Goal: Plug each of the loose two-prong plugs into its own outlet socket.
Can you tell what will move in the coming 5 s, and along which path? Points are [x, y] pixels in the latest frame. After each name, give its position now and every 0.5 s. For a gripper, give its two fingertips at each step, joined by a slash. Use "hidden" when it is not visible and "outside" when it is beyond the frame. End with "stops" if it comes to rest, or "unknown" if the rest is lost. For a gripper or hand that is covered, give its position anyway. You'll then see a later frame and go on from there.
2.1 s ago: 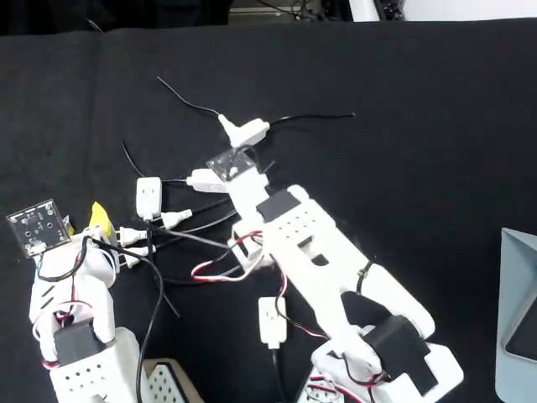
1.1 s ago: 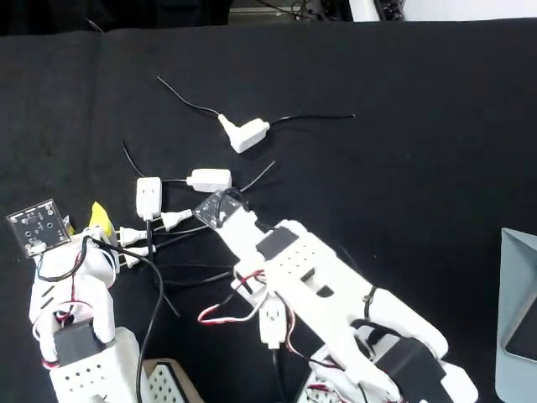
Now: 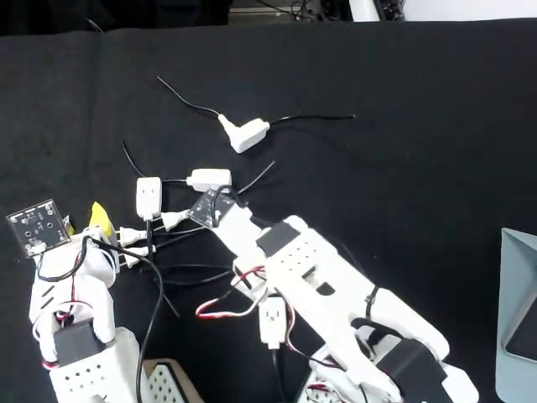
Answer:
white two-prong plug with black cord: hidden hidden hidden hidden hidden [253, 211] [206, 238] [219, 238] [244, 222] [274, 202] [277, 200]
white outlet socket with black cord: hidden hidden [278, 228] [284, 221] [286, 221] hidden [286, 221] stops
left gripper: [96, 202]/[68, 217] [96, 202]/[68, 217] [96, 202]/[68, 217] [96, 202]/[68, 217] [101, 200]/[73, 214] [126, 191]/[97, 200] [175, 184]/[145, 187] [175, 194]/[144, 193] [167, 208]/[134, 205] [170, 225]/[135, 219] [170, 217]/[137, 211]
right gripper: [243, 274]/[250, 264] [251, 274]/[258, 264] [254, 271]/[261, 260] [260, 262]/[268, 252] [263, 245]/[271, 236] [246, 216]/[257, 207] [197, 242]/[210, 231] [208, 237]/[222, 229] [234, 219]/[250, 215] [263, 199]/[279, 196] [266, 197]/[282, 194]

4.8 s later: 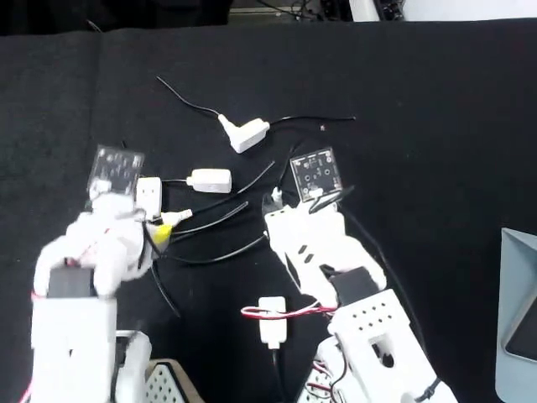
white two-prong plug with black cord: [277, 201] [276, 200] [277, 201] [277, 201] [277, 201] [285, 199] [298, 195] stops
white outlet socket with black cord: [149, 197] [149, 197] [149, 198] [141, 198] [127, 199] [142, 216] [176, 244] [171, 251] [161, 249] [162, 249] [195, 254]
left gripper: [171, 226]/[137, 218] [169, 204]/[137, 199] [175, 190]/[144, 187] [163, 186]/[133, 185] [146, 183]/[119, 184] [164, 201]/[139, 199] [204, 233]/[177, 225] [191, 233]/[162, 230] [177, 227]/[149, 225] [182, 243]/[154, 238] [222, 257]/[195, 245]
right gripper: [266, 198]/[282, 195] [266, 196]/[282, 194] [266, 197]/[282, 194] [266, 198]/[282, 195] [266, 198]/[282, 195] [274, 195]/[290, 193] [286, 191]/[303, 190] stops

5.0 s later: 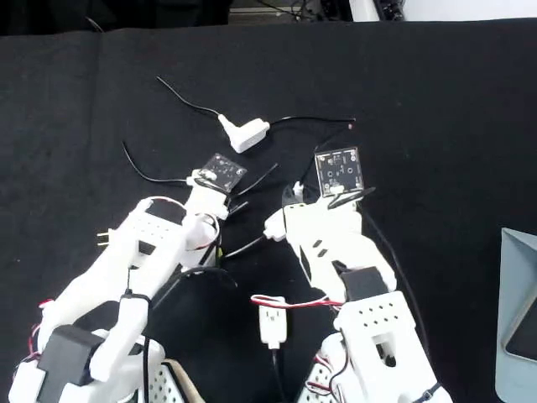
white two-prong plug with black cord: [298, 194] [280, 201] [255, 211] [228, 221] [200, 232] [201, 231] [210, 228] [208, 230] [205, 238] [200, 244] [208, 235]
white outlet socket with black cord: [195, 254] [198, 256] [198, 257] [197, 258] [196, 258] [197, 256] [197, 254] [196, 257] [192, 267] [189, 274] [192, 270]
white outlet socket with black cord: [286, 221] [286, 221] [286, 221] [286, 221] [286, 221] [286, 221] [286, 221] [285, 221] [279, 225] [275, 228] [273, 229]
left gripper: [222, 257]/[195, 245] [197, 228]/[167, 221] [180, 219]/[148, 216] [164, 216]/[131, 216] [148, 213]/[115, 215] [145, 212]/[112, 215] [145, 212]/[112, 215] [145, 212]/[112, 215] [145, 212]/[112, 215] [145, 212]/[112, 215] [173, 231]/[140, 226]
right gripper: [287, 190]/[304, 189] [269, 198]/[286, 194] [245, 210]/[260, 205] [220, 222]/[234, 216] [194, 235]/[207, 228] [194, 234]/[207, 227] [200, 229]/[215, 223] [198, 232]/[213, 226] [195, 241]/[210, 234] [190, 251]/[204, 241] [198, 239]/[213, 231]

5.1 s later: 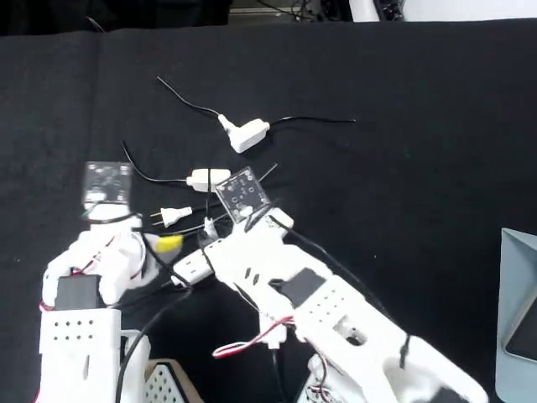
white two-prong plug with black cord: [211, 231] [243, 205] [251, 201] [250, 203] [232, 215] [210, 227] [201, 228] [200, 229] [203, 231] [201, 230] [207, 238]
white outlet socket with black cord: [194, 267] [197, 266] [196, 259] [195, 253] [193, 251] [192, 250] [192, 252] [191, 253] [191, 253] [191, 253] [200, 266]
left gripper: [183, 238]/[149, 230] [200, 275]/[171, 259] [208, 270]/[182, 254] [209, 248]/[182, 235] [191, 231]/[161, 223] [171, 219]/[137, 217] [164, 215]/[132, 214] [172, 214]/[140, 213] [192, 211]/[160, 210] [196, 217]/[165, 213] [206, 228]/[176, 221]
right gripper: [201, 234]/[216, 227] [233, 206]/[249, 201] [240, 201]/[256, 197] [240, 203]/[256, 199] [221, 215]/[237, 210] [198, 227]/[214, 222] [190, 230]/[206, 223] [189, 232]/[204, 224] [193, 235]/[207, 226] [193, 236]/[206, 227] [199, 243]/[211, 234]

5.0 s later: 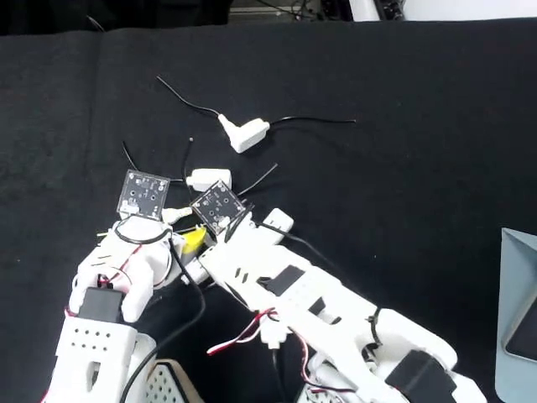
white two-prong plug with black cord: [207, 238] [208, 237] [208, 240] [209, 242] [210, 226] [274, 165] [284, 160] stops
white outlet socket with black cord: [200, 266] [201, 267] [208, 276] [215, 284] [222, 290] [223, 290] [225, 290] hidden [208, 266] stops
left gripper: [206, 228]/[176, 221] [208, 224]/[177, 218] [202, 226]/[175, 219] [196, 227]/[173, 220] [205, 223]/[174, 218] [207, 276]/[184, 254] [236, 307]/[216, 278] [220, 296]/[200, 271] [212, 280]/[192, 259] [215, 272]/[193, 253] [216, 274]/[193, 256]
right gripper: [199, 243]/[211, 234] [200, 242]/[212, 233] [200, 245]/[213, 235] [201, 247]/[213, 237] [205, 232]/[216, 221] [264, 168]/[281, 165] [276, 162]/[293, 162] stops

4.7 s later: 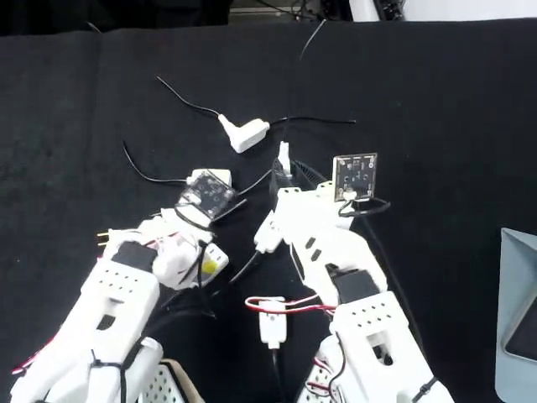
white two-prong plug with black cord: [284, 160] [284, 160] [284, 161] [282, 162] [268, 178] [232, 215] [203, 247] [202, 248] [189, 242] [190, 235] [191, 233]
white outlet socket with black cord: [208, 266] [208, 271] [203, 270] [194, 260] [188, 253] stops
left gripper: [216, 269]/[194, 251] [216, 278]/[193, 259] [210, 284]/[187, 265] [197, 283]/[173, 266] [182, 266]/[154, 253] [177, 235]/[145, 230] [184, 219]/[151, 221] [188, 225]/[149, 228] [149, 216]/[99, 225] stops
right gripper: [276, 162]/[293, 162] [276, 162]/[293, 162] [275, 163]/[292, 162] [273, 164]/[290, 163] [259, 181]/[275, 177] [224, 221]/[239, 213] [195, 253]/[208, 242] [193, 251]/[207, 241] [180, 244]/[195, 237] [183, 238]/[196, 230] [183, 234]/[197, 227]

